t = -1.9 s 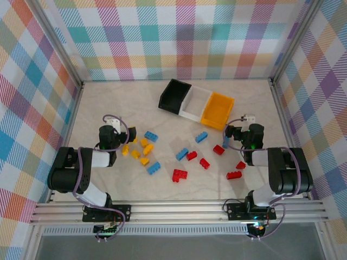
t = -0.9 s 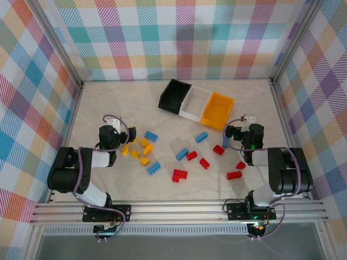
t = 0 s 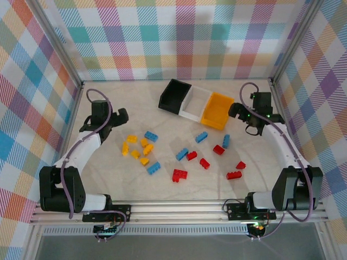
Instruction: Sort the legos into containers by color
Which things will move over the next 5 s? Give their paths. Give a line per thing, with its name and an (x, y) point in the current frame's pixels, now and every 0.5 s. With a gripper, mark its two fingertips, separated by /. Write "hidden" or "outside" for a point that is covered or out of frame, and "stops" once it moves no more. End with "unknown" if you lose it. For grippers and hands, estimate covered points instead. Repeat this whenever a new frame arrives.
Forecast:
blue lego brick: (226, 141) (226, 141) (226, 141) (226, 141) (228, 142) (224, 122) (221, 107) (218, 111) (216, 114) stops
robot's left gripper: (104, 119)/(122, 113) (124, 131)/(141, 127) (125, 134)/(142, 130) (125, 135)/(142, 130) (125, 138)/(142, 132) (127, 138)/(144, 132) (131, 139)/(147, 133) (130, 140)/(147, 135) (130, 139)/(148, 134) (131, 138)/(148, 133) (133, 135)/(150, 130)
robot's right gripper: (233, 110)/(251, 117) (222, 139)/(235, 144) (221, 145)/(231, 148) (223, 142)/(229, 143) (226, 141)/(230, 142) (227, 127)/(231, 128) (217, 107)/(221, 108) (214, 111)/(218, 113) (213, 113)/(219, 115) (213, 111)/(220, 114) (217, 107)/(229, 112)

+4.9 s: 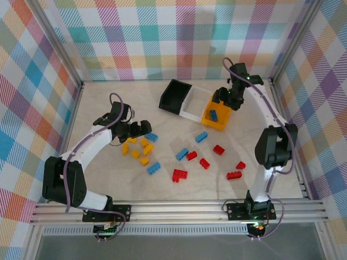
wide red lego brick: (219, 149) (219, 149) (219, 149) (219, 150) (220, 150) (221, 138) (221, 118) (218, 111) (217, 112) hidden (217, 113)
robot's left gripper: (132, 136)/(149, 130) (138, 137)/(155, 132) (136, 137)/(154, 133) (134, 140)/(152, 136) (134, 142)/(151, 139) (134, 142)/(151, 139) (134, 142)/(152, 137) (133, 144)/(151, 140) (134, 144)/(151, 139) (139, 140)/(156, 136) (136, 140)/(153, 136)
robot's right gripper: (216, 102)/(227, 107) (218, 141)/(232, 147) (213, 148)/(226, 156) (211, 147)/(222, 154) (214, 149)/(222, 153) (217, 142)/(225, 146) (217, 112)/(224, 116) (212, 110)/(221, 114) (212, 111)/(223, 116) (202, 144)/(214, 143) (199, 164)/(208, 160)

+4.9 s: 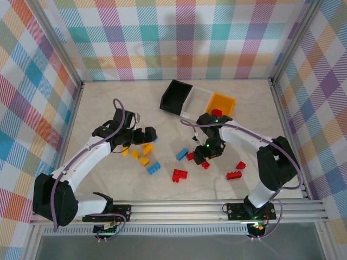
narrow red lego brick: (204, 163) (205, 164) (208, 162) (214, 124) (219, 106) (214, 104) (211, 103) (202, 103) (193, 102) stops
robot's left gripper: (137, 140)/(154, 136) (135, 142)/(153, 138) (135, 142)/(153, 138) (137, 142)/(155, 138) (137, 141)/(154, 138) (137, 141)/(154, 138) (137, 141)/(154, 138) (135, 142)/(153, 139) (138, 144)/(155, 141) (140, 144)/(157, 140) (141, 145)/(158, 142)
robot's right gripper: (199, 163)/(209, 159) (202, 164)/(210, 160) (204, 162)/(208, 160) (211, 122)/(215, 122) (217, 104)/(220, 106) (212, 101)/(216, 103) (209, 100)/(212, 102) (197, 94)/(207, 98) (210, 105)/(220, 97) (213, 112)/(219, 102) (213, 117)/(217, 105)

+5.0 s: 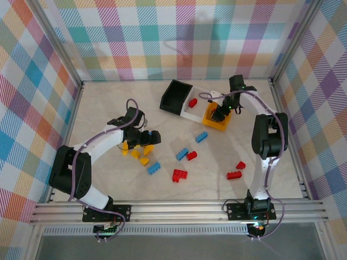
wide red lego brick: (216, 113) (216, 113) hidden hidden hidden (197, 111) stops
blue lego brick: (201, 137) (201, 137) (201, 137) (201, 137) (201, 137) (201, 137) (201, 137) (201, 137) (201, 137) (203, 131) (213, 118)
robot's left gripper: (141, 145)/(158, 142) (142, 147)/(159, 143) (142, 147)/(159, 143) (142, 147)/(159, 142) (138, 143)/(156, 139) (151, 142)/(168, 144) (173, 139)/(188, 144) (157, 146)/(173, 152) (151, 147)/(167, 152) (152, 147)/(168, 153) (162, 148)/(177, 155)
robot's right gripper: (213, 117)/(217, 105) (214, 118)/(218, 107) (213, 113)/(215, 109) (211, 95)/(214, 91) (192, 97)/(198, 93) (199, 106)/(208, 104) (207, 137)/(215, 143) (197, 133)/(205, 140) (198, 136)/(204, 141) (201, 132)/(204, 134) (216, 114)/(219, 116)

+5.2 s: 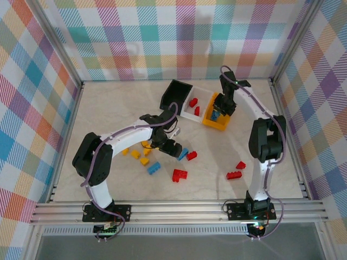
small red lego brick: (241, 165) (241, 165) (241, 165) (241, 165) (241, 165) (240, 165) (229, 148) (215, 128) (202, 108) (199, 103) (199, 103)
robot's left gripper: (163, 149)/(177, 155) (164, 150)/(178, 155) (169, 150)/(182, 156) (168, 151)/(181, 157) (163, 151)/(176, 157) (160, 153)/(173, 160) (151, 146)/(165, 149) (133, 146)/(148, 144) (124, 149)/(139, 145) (120, 149)/(133, 145) (124, 150)/(128, 149)
robot's right gripper: (217, 111)/(220, 113) (213, 108)/(220, 113) (216, 106)/(224, 111) (229, 158)/(243, 166) (233, 164)/(245, 173) (238, 164)/(244, 169) (229, 128)/(234, 133) (202, 96)/(206, 100) (197, 93)/(205, 100) (188, 118)/(196, 122) (190, 119)/(197, 123)

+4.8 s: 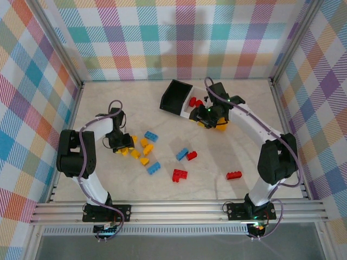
long red lego brick: (234, 175) (234, 175) (234, 175) (234, 175) (234, 175) (234, 175) (234, 175) (234, 175) (234, 175) (231, 155) (207, 107)
yellow lego brick: (125, 149) (125, 145) (147, 127) (175, 104) (180, 92) stops
robot's left gripper: (122, 151)/(130, 149) (125, 146)/(128, 145) (150, 121)/(152, 120) (177, 102)/(180, 100) (175, 93)/(179, 90) (173, 95)/(180, 91) (163, 110)/(175, 108) (142, 128)/(156, 127) (137, 129)/(150, 127) (134, 130)/(148, 128) (134, 140)/(147, 138)
robot's right gripper: (191, 120)/(198, 124) (189, 120)/(197, 125) (193, 118)/(201, 123) (205, 122)/(212, 128) (207, 127)/(217, 133) (207, 130)/(217, 136) (224, 162)/(234, 173) (228, 167)/(234, 179) (228, 171)/(232, 181) (227, 156)/(229, 159) (198, 101)/(200, 104)

